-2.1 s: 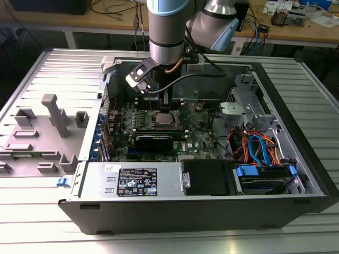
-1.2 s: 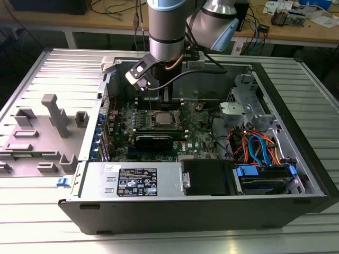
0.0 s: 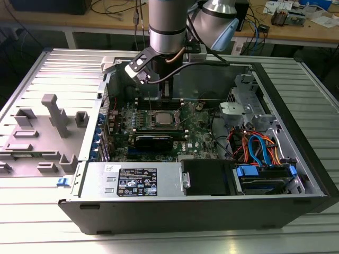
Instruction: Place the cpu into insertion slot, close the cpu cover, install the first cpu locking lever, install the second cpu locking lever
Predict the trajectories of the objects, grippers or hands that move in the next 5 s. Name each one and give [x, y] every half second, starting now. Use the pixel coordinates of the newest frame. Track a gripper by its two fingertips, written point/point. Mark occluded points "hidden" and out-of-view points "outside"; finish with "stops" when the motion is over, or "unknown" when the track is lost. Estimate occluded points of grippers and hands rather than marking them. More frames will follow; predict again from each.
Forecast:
gripper: [164, 105]/[164, 105] [164, 104]/[164, 104] [165, 103]/[165, 103] [165, 101]/[165, 101] [165, 99]/[165, 99] [166, 99]/[166, 99] [171, 99]/[171, 99] [171, 99]/[171, 99] [172, 99]/[172, 99] stops

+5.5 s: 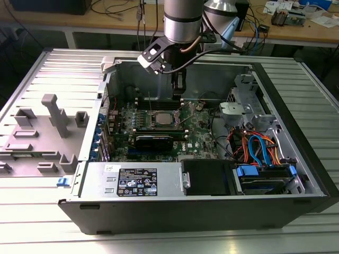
gripper: [176, 99]/[176, 99] [177, 99]/[177, 99] [178, 99]/[178, 99] [179, 99]/[179, 99] [180, 99]/[180, 99] [180, 99]/[180, 99] [181, 99]/[181, 99] [182, 99]/[181, 99] [182, 99]/[182, 99] stops

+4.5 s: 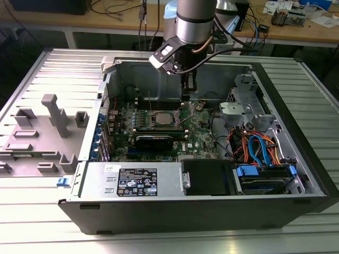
gripper: [184, 99]/[184, 99] [185, 99]/[185, 99] [185, 99]/[185, 99] [185, 99]/[185, 99] [185, 99]/[185, 99] [186, 99]/[186, 99] [186, 99]/[186, 99] [186, 99]/[186, 99] [187, 99]/[187, 99] [189, 99]/[188, 99] [191, 100]/[191, 99]

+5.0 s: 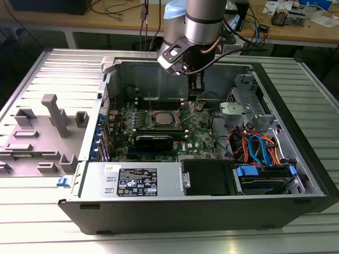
gripper: [191, 100]/[191, 99] [193, 101]/[193, 101] [195, 104]/[195, 104] [197, 105]/[196, 104] [198, 105]/[198, 105] [198, 105]/[198, 105] [198, 105]/[198, 105] [200, 105]/[200, 105] [201, 106]/[201, 106] [197, 107]/[197, 107] [193, 107]/[193, 107]

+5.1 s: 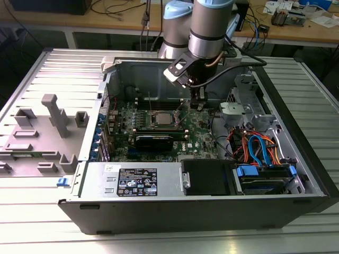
gripper: [192, 107]/[192, 107] [189, 107]/[189, 107] [188, 107]/[188, 107] [188, 107]/[188, 107] [187, 107]/[187, 107] [186, 107]/[186, 107] stops

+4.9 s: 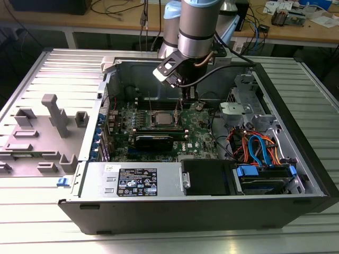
metal CPU socket cover: [178, 110] [178, 110] [177, 110] [176, 111] [172, 113] [169, 115] [166, 117] stops

